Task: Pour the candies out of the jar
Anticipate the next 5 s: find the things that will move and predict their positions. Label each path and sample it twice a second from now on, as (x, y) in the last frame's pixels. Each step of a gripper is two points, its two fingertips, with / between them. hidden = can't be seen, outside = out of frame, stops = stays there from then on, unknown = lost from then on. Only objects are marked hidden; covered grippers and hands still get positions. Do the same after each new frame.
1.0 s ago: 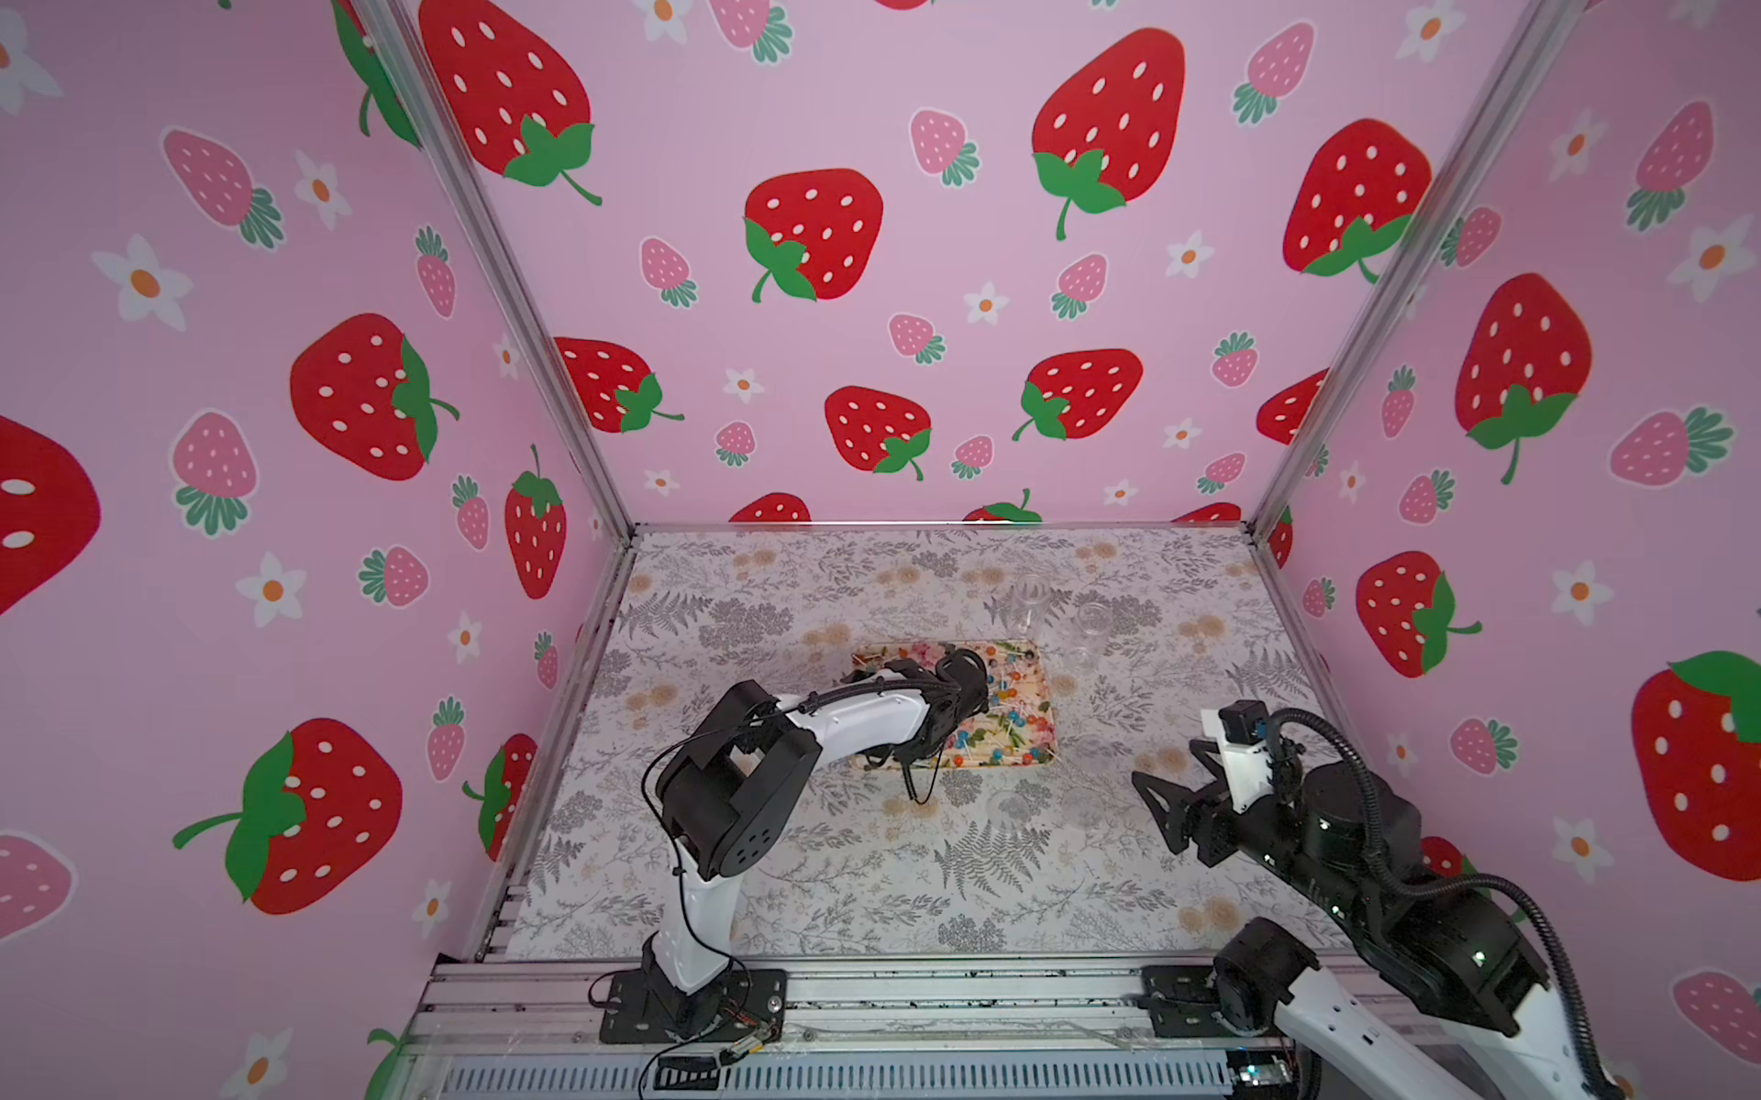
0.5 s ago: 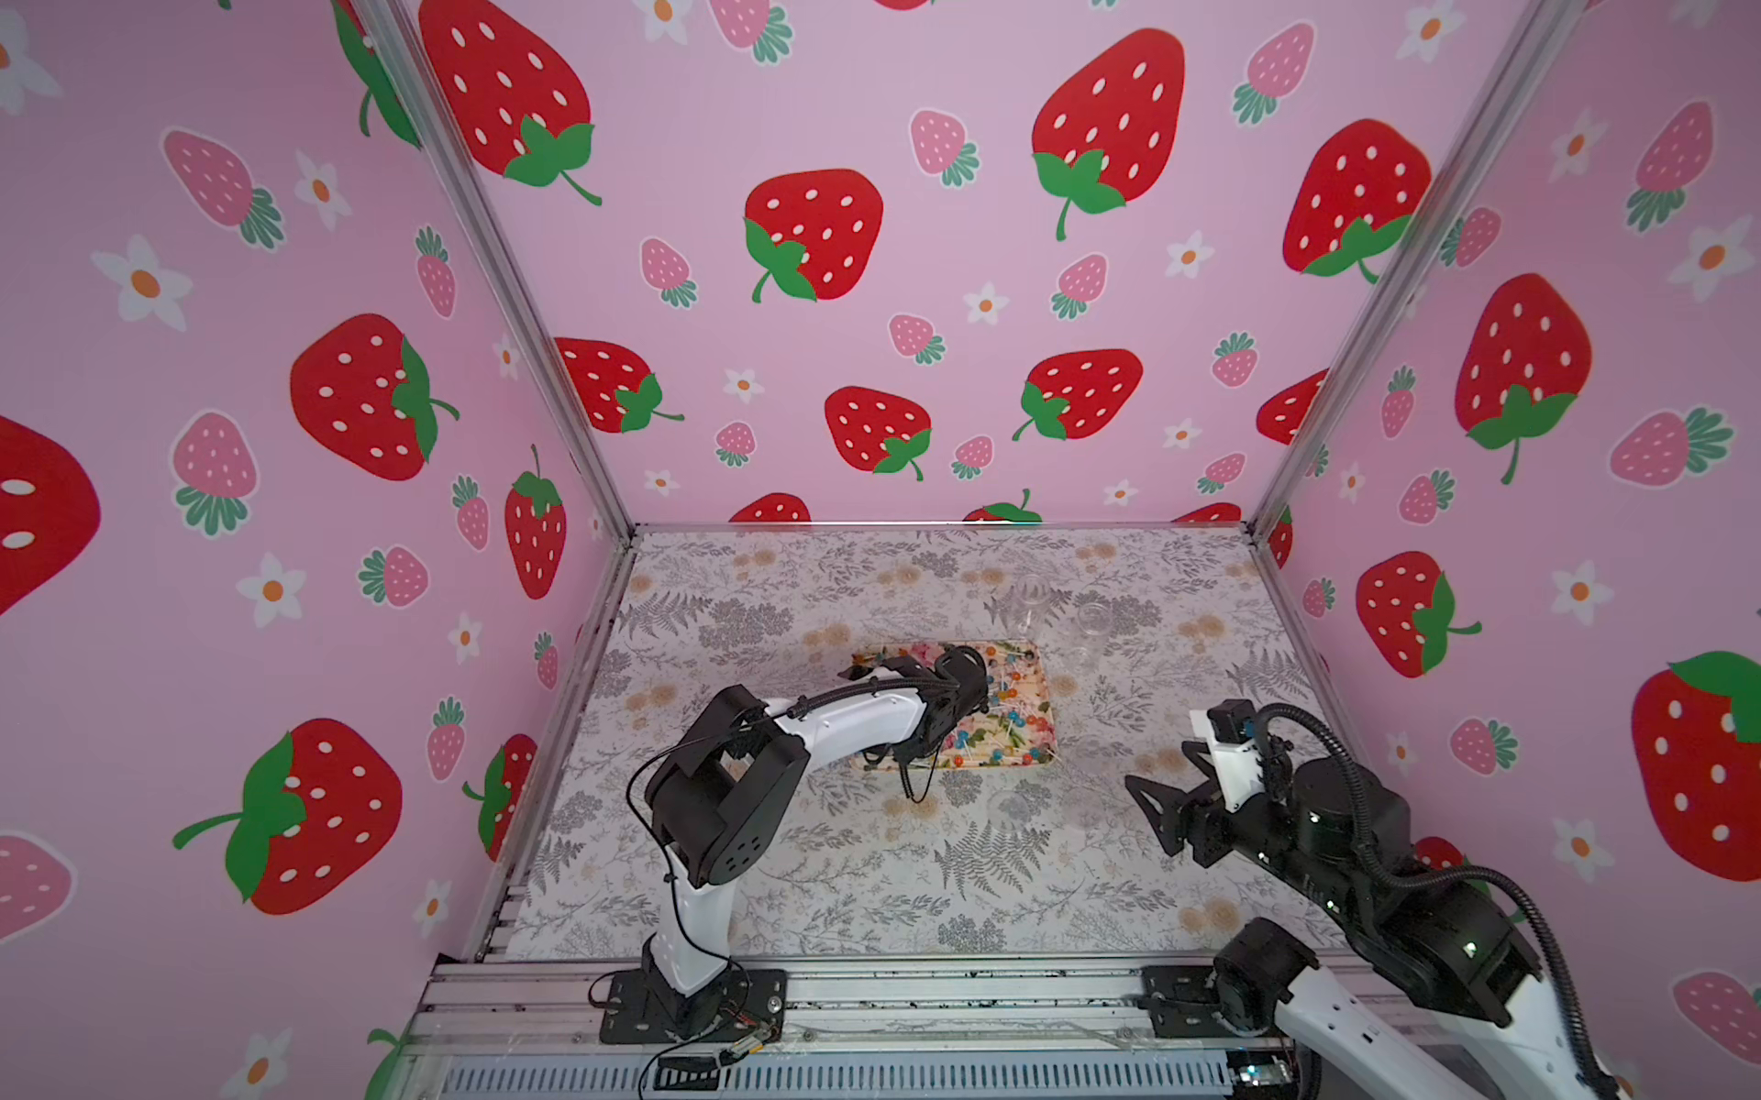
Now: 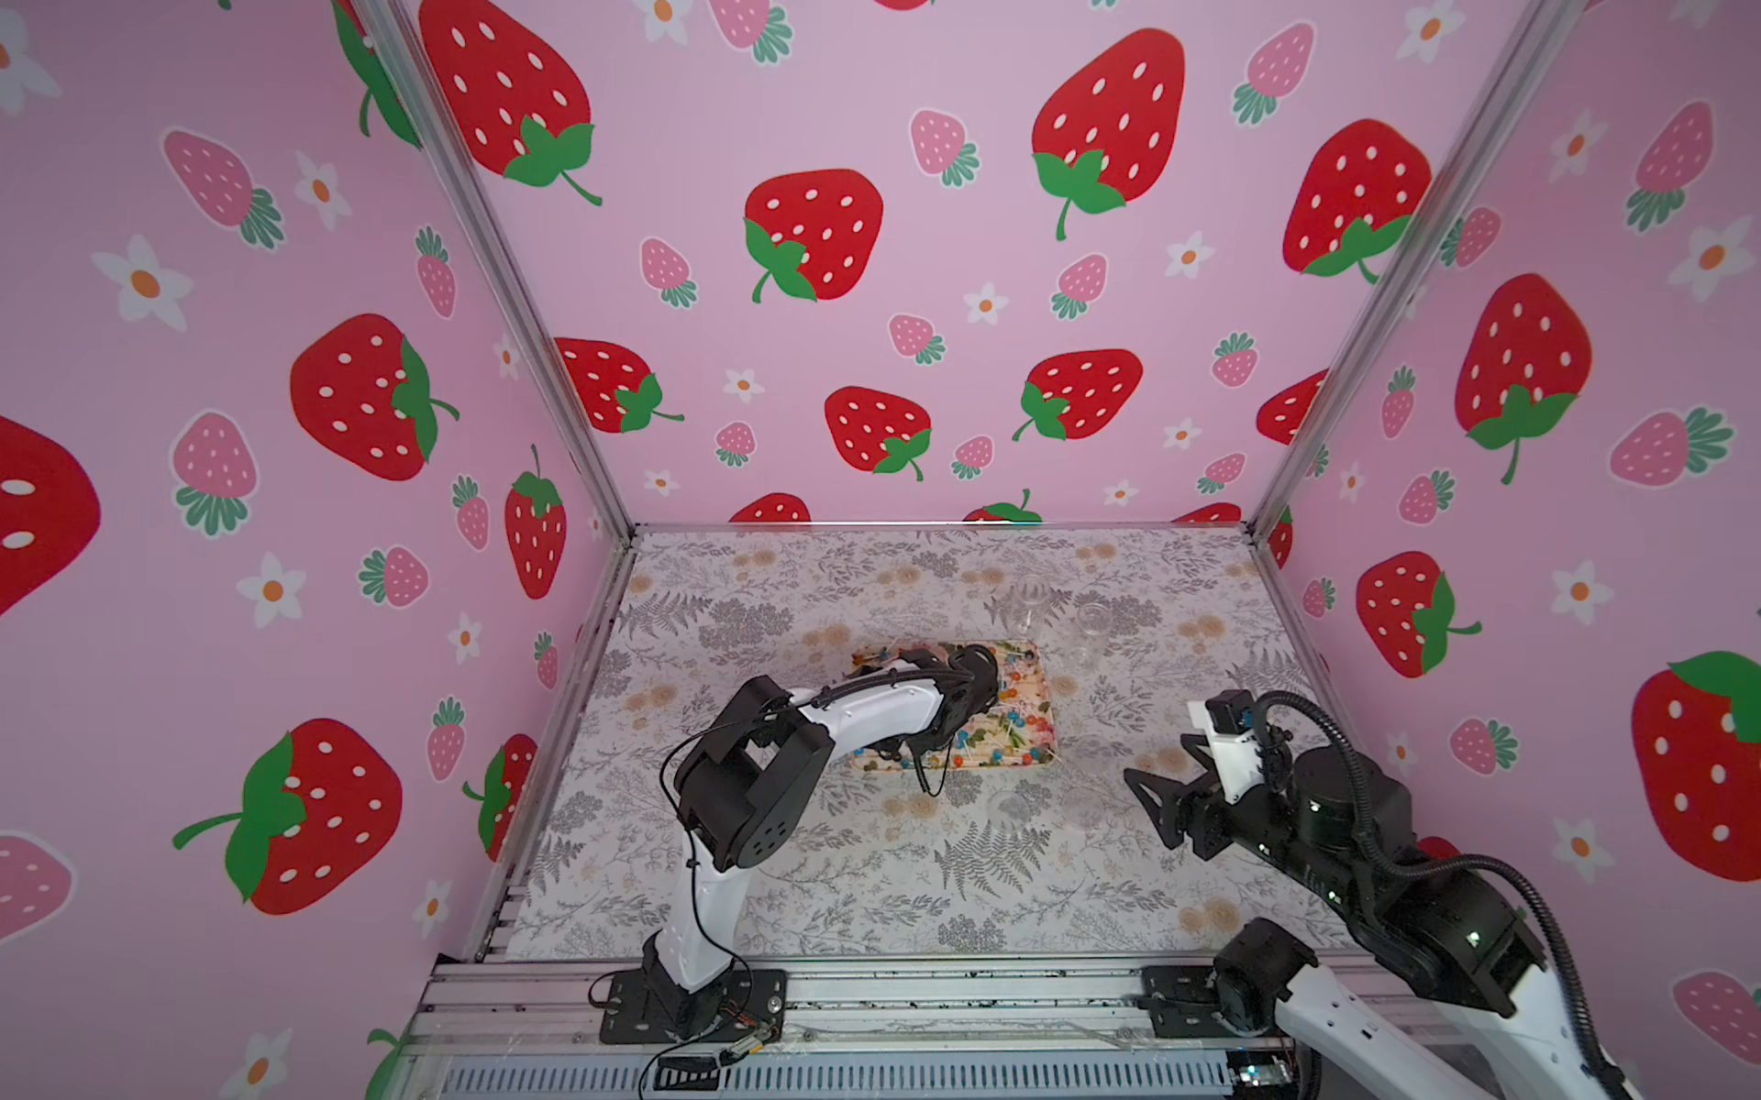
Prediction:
clear plastic jar: (982, 676) (958, 671) (944, 661) (954, 655) (960, 654) (962, 656) (963, 656) (970, 644) (987, 616) stops
robot's left gripper: (851, 680)/(841, 717) (841, 658)/(845, 699) (857, 669)/(878, 710) (913, 679)/(937, 716) (927, 678)/(950, 715) (929, 682)/(951, 719) (927, 686)/(948, 723) (879, 649)/(932, 703) (808, 669)/(878, 700) (816, 694)/(884, 722) (834, 702)/(899, 729)
robot's right gripper: (1125, 771)/(1180, 740) (1106, 713)/(1162, 682) (1049, 613)/(1084, 598) (994, 630)/(1008, 624) (976, 643)/(984, 637) (967, 650)/(973, 645) (963, 651)/(966, 649) (966, 633)/(970, 632) (985, 595)/(989, 593) stops

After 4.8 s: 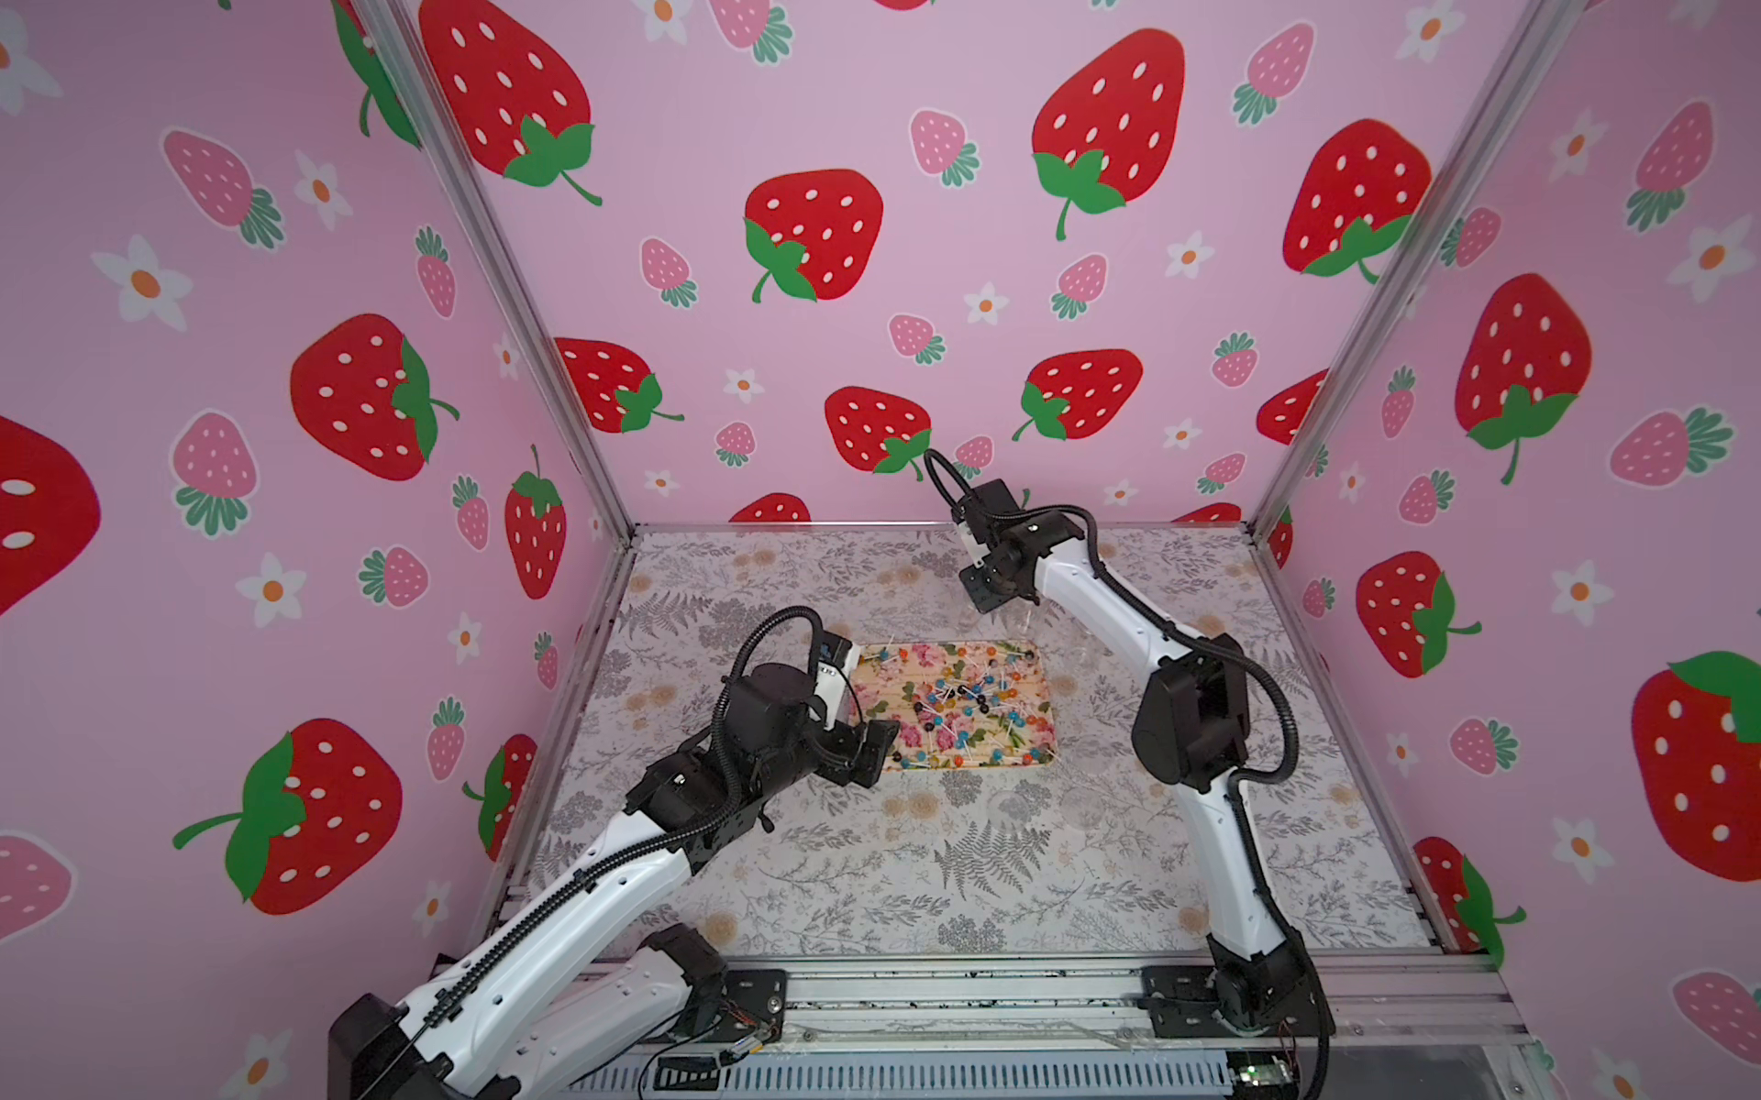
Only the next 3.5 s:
robot's left gripper: (830, 699)/(895, 726) (832, 701)/(897, 729) (827, 697)/(892, 725) (759, 654)/(833, 664) (624, 702)/(700, 670) (648, 723)/(717, 699) (672, 689)/(739, 672) (678, 690)/(744, 675)
robot's right gripper: (989, 586)/(993, 584) (992, 590)/(1000, 586) (985, 579)/(1003, 570) (1020, 541)/(1043, 531) (1170, 610)/(1232, 608) (1203, 704)/(1285, 715) (1194, 671)/(1266, 681) (1182, 676)/(1253, 682)

